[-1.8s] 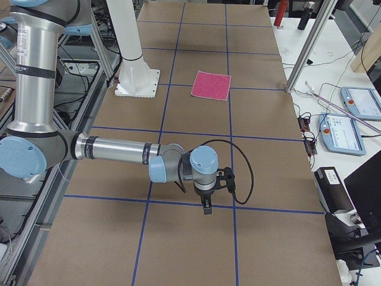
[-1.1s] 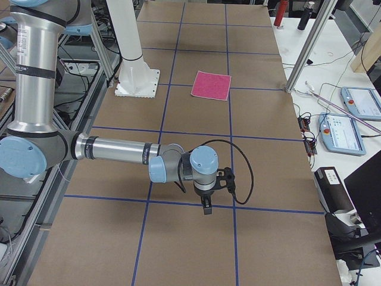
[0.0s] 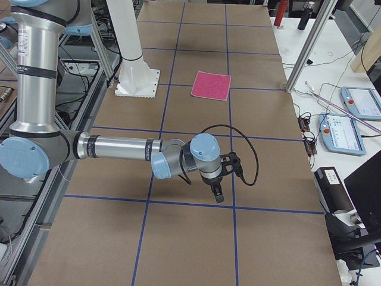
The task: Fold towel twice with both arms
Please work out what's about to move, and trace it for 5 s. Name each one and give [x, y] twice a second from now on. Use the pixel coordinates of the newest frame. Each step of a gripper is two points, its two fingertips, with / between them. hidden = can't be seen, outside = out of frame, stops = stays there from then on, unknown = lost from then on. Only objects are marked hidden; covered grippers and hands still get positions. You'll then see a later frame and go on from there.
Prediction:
robot's left gripper: outside outside [225, 5]/[221, 9] [219, 18]/[218, 20] [215, 32]/[216, 32] [210, 47]/[213, 47] [207, 58]/[209, 57] [202, 64]/[205, 63] [201, 67]/[204, 67] [201, 69]/[204, 69] [200, 71]/[202, 71]
robot's right gripper: [214, 176]/[220, 196] [219, 158]/[224, 177] [220, 134]/[222, 151] [216, 114]/[214, 130] [213, 94]/[207, 109] [208, 84]/[201, 97] [204, 82]/[196, 94] [200, 82]/[192, 93] stops

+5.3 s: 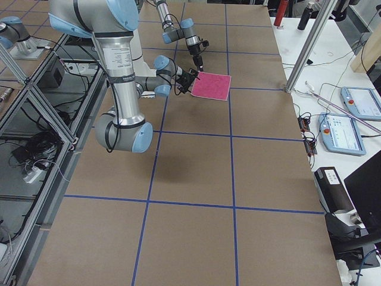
robot's right gripper: [199, 80]/[191, 92] [199, 80]/[191, 92] [199, 80]/[191, 92] [199, 80]/[191, 92] [199, 80]/[191, 92] [198, 81]/[190, 93] [197, 84]/[189, 94] [197, 86]/[191, 94] [197, 87]/[191, 94] stops

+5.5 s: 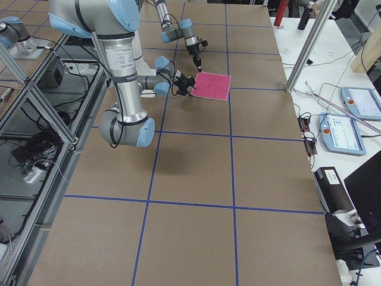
pink and grey towel: [211, 86] [211, 86] [210, 86] [209, 85] [207, 85] [204, 84] [204, 84] [206, 85] stops
robot's left gripper: [201, 72]/[201, 72] [201, 72]/[201, 72] [201, 72]/[201, 72] [200, 71]/[200, 71] [194, 67]/[194, 67] [190, 65]/[190, 65] [191, 66]/[191, 66] [196, 66]/[196, 66] [202, 67]/[202, 67] [207, 68]/[207, 68] [209, 68]/[209, 68]
robot's right gripper: [195, 90]/[191, 95] [195, 91]/[192, 95] [194, 93]/[194, 93] [195, 89]/[195, 89] [192, 88]/[192, 88] [189, 86]/[189, 86] [192, 86]/[192, 86] [199, 87]/[199, 87] [204, 87]/[204, 87] [207, 89]/[207, 89] [210, 89]/[210, 89]

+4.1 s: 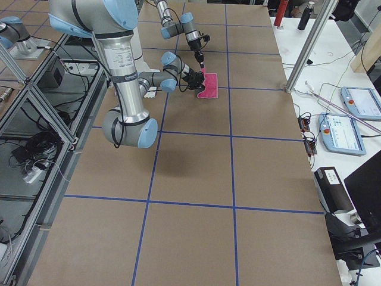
robot's left gripper: [203, 68]/[203, 68] [208, 68]/[208, 68] [209, 68]/[209, 68] [210, 68]/[210, 68] [215, 68]/[218, 69] [215, 66]/[220, 66] [211, 64]/[215, 65] [208, 65]/[211, 66] [203, 69]/[207, 70] [202, 71]/[205, 72] [201, 71]/[204, 73]
robot's right gripper: [204, 88]/[204, 88] [208, 88]/[208, 88] [210, 89]/[210, 89] [211, 91]/[211, 91] [217, 84]/[212, 92] [221, 81]/[213, 93] [223, 88]/[217, 100] [223, 96]/[222, 107] [223, 106]/[226, 118] stops

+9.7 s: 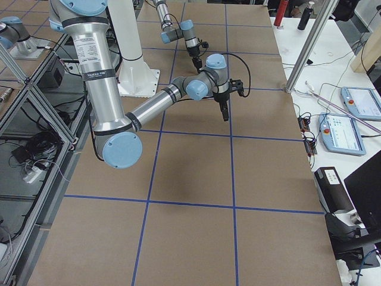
robot's left gripper: [200, 73]/[201, 73] [200, 73]/[201, 73] [200, 73]/[201, 73] [201, 73]/[201, 73] [202, 72]/[202, 72] [201, 68]/[201, 68] [198, 67]/[198, 67] [201, 74]/[201, 74] [205, 82]/[205, 82] [206, 85]/[206, 85] [208, 87]/[208, 87]
robot's right gripper: [223, 108]/[226, 120] [223, 108]/[226, 121] [223, 108]/[226, 121] [223, 108]/[226, 120] [223, 108]/[226, 121] [222, 112]/[225, 124] [222, 119]/[225, 132] stops

